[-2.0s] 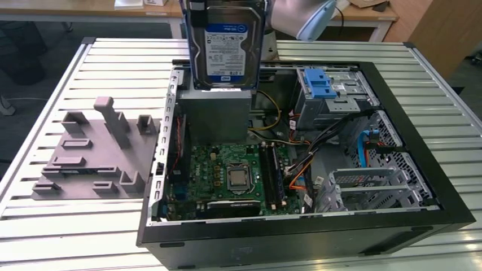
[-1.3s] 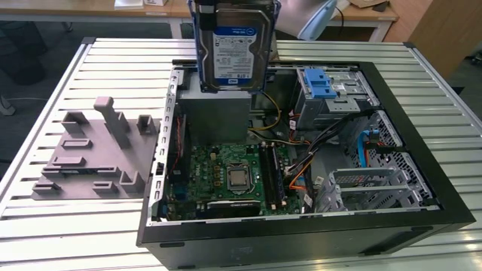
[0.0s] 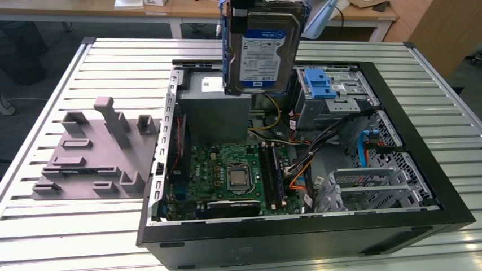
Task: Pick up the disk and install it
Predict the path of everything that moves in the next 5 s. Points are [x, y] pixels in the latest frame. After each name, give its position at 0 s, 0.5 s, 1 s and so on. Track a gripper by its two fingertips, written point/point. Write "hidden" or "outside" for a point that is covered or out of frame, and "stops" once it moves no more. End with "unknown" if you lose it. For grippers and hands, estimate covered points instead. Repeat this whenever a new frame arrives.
hard disk in blue caddy: [264, 49] [267, 51] [271, 53] [277, 55] [283, 56] [287, 57] [288, 58] [290, 58] [291, 58] stops
gripper: [239, 23]/[240, 33] [243, 25]/[244, 35] [244, 29]/[245, 39] [249, 31]/[251, 41] [259, 31]/[261, 42] [262, 31]/[264, 42] [264, 32]/[266, 42] [265, 32]/[268, 42] [267, 32]/[269, 42] stops

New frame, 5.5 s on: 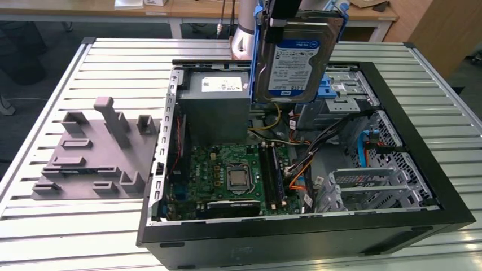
hard disk in blue caddy: [295, 58] [295, 58] [296, 59] [296, 61] [297, 63] [298, 65] [299, 67] [300, 69] [301, 71] [302, 74] [303, 78]
gripper: [271, 32]/[273, 42] [271, 32]/[273, 42] [271, 33]/[274, 43] [272, 34]/[274, 44] [272, 35]/[275, 46] [273, 38]/[275, 49] [273, 40]/[276, 51] [274, 43]/[277, 54] [274, 43]/[277, 54] [275, 45]/[278, 56] [276, 49]/[279, 61]

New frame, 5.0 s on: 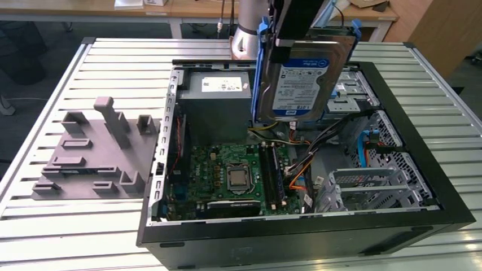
hard disk in blue caddy: [303, 78] [306, 81] [310, 84] [313, 88] [318, 91] [322, 94] [328, 97] [334, 103] [337, 108] stops
gripper: [276, 49]/[279, 61] [281, 50]/[284, 63] [285, 53]/[289, 66] [287, 58]/[291, 71] [289, 63]/[293, 76] [294, 64]/[298, 79] [301, 67]/[306, 81] [305, 73]/[310, 88] [308, 77]/[313, 92] stops

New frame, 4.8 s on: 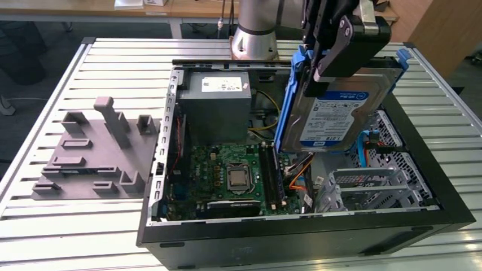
hard disk in blue caddy: [337, 108] [339, 108] [344, 109] [350, 111] [355, 115] [359, 117] [368, 118] [376, 118] [382, 118] [386, 118] [388, 119]
gripper: [308, 77]/[313, 93] [309, 77]/[315, 93] [316, 78]/[321, 94] [322, 80]/[328, 96] [326, 85]/[332, 102] [329, 86]/[336, 103] [338, 87]/[345, 104] [346, 87]/[354, 104] [353, 87]/[362, 104] [356, 87]/[364, 104] [357, 87]/[366, 104]

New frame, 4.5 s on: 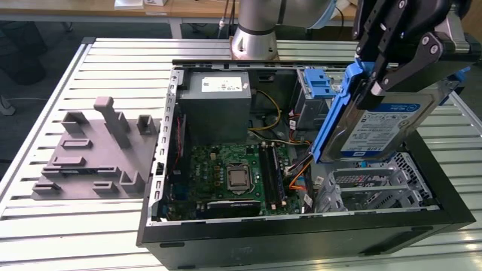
hard disk in blue caddy: [386, 118] [388, 119] [391, 119] [396, 120] [402, 123] [403, 123] [405, 123] [407, 124] [409, 125] [412, 126] [414, 126]
gripper: [356, 87]/[364, 104] [357, 87]/[366, 104] [363, 87]/[371, 104] [367, 89]/[377, 105] [373, 91]/[383, 108] [374, 91]/[384, 109] [376, 92]/[386, 109] [381, 92]/[391, 109] [384, 92]/[394, 109] [385, 94]/[396, 111] [386, 96]/[396, 113]

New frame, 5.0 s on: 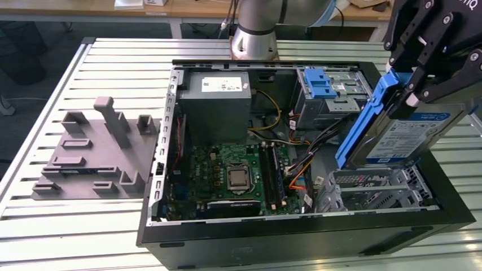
hard disk in blue caddy: [414, 126] [414, 128] [415, 129] [415, 130] [415, 131] [414, 133] [413, 136] [411, 139] [410, 141] stops
gripper: [386, 96]/[396, 113] [388, 99]/[398, 116] [388, 99]/[399, 116] [388, 100]/[398, 117] [388, 102]/[398, 119] [388, 104]/[398, 121] [387, 107]/[397, 125] [386, 112]/[396, 129] [385, 113]/[395, 131] [384, 115]/[393, 133] [383, 117]/[392, 134]

